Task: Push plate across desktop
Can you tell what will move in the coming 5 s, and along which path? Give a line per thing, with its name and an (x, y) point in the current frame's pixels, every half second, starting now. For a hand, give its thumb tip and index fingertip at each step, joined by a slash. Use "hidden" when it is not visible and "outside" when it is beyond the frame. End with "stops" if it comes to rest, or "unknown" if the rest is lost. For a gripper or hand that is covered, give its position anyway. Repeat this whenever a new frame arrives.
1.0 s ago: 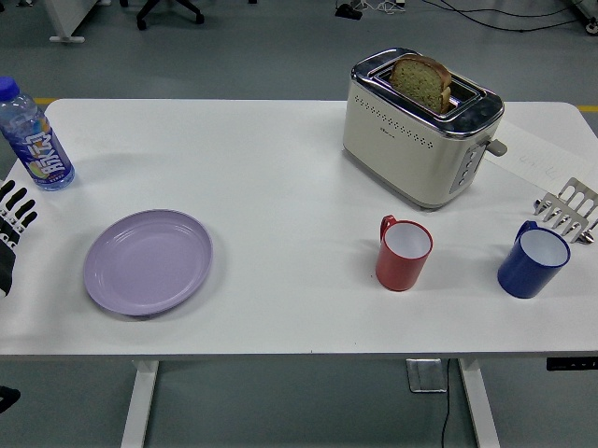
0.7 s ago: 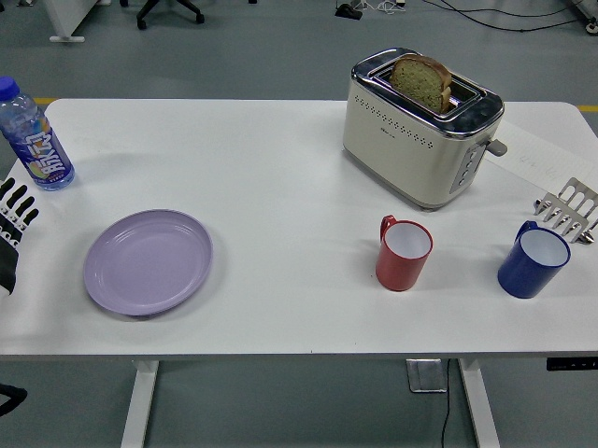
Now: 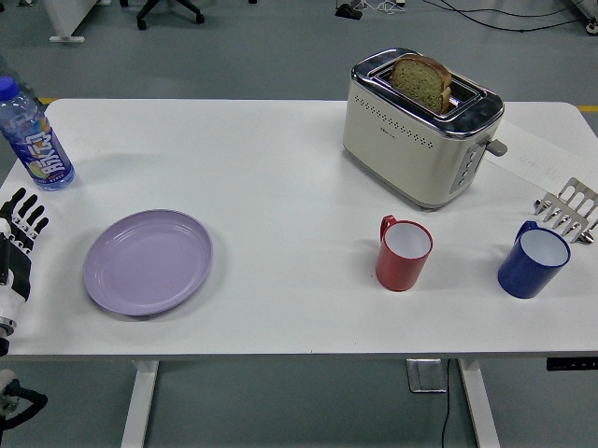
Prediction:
purple plate: (148, 262) (148, 262) (148, 262) (149, 262) (158, 261) (174, 260) (189, 260) (204, 262) (225, 267) (244, 273) (264, 281)
black and white robot hand: (8, 203)/(23, 189) (21, 206)/(34, 191) (38, 212)/(52, 197) (62, 218)/(75, 204) (78, 217)/(93, 204) (96, 217)/(111, 203) (112, 214)/(127, 199) (127, 212)/(143, 197) (151, 213)/(167, 199) (172, 214)/(189, 200) (195, 217)/(213, 204)

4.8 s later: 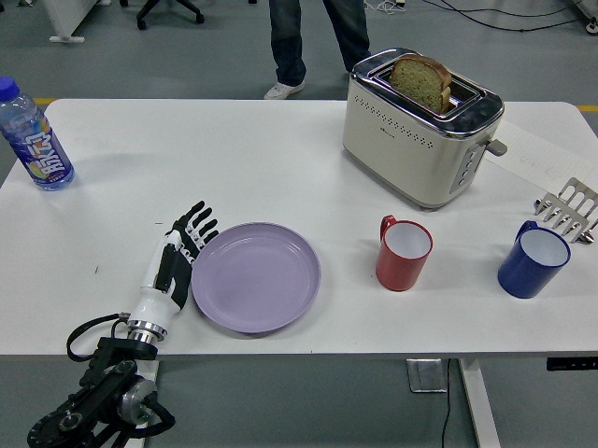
purple plate: (256, 278) (276, 287) (289, 289) stops
black and white robot hand: (185, 217)/(203, 203) (209, 218)/(229, 205) (224, 217)/(244, 203) (181, 193)/(201, 180) (120, 166)/(140, 153) (26, 161)/(41, 148) outside outside outside (0, 205)/(5, 189) (0, 218)/(15, 203)

